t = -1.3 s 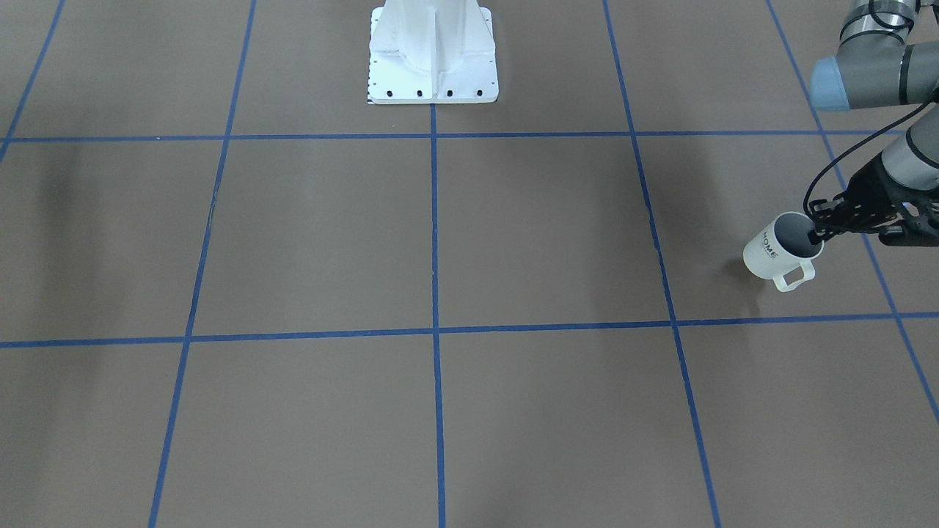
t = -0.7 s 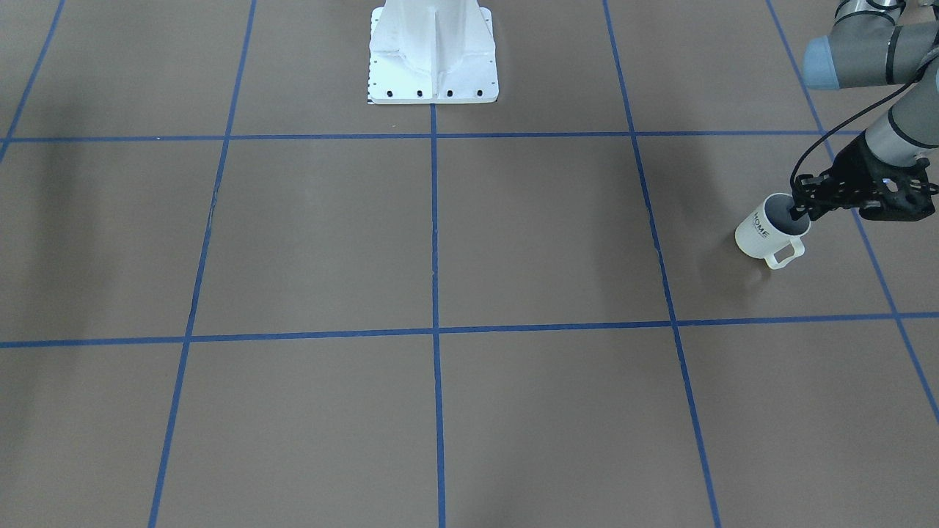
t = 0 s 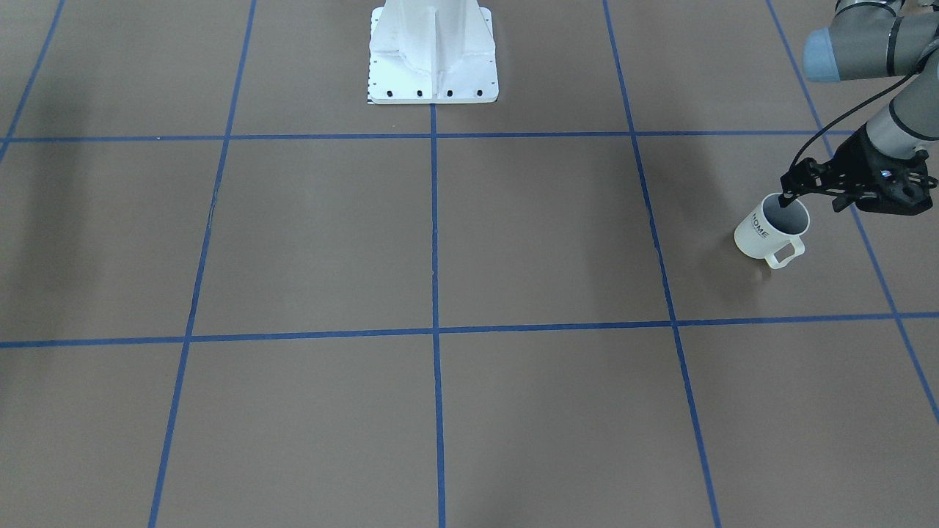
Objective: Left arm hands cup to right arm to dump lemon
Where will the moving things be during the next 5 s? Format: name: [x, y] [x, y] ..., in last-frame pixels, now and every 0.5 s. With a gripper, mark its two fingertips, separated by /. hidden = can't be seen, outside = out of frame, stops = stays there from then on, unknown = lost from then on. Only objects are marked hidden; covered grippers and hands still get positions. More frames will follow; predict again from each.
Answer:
robot's left gripper: [831, 209]/[781, 204] [907, 223]/[849, 211] outside/[934, 210] outside outside stops

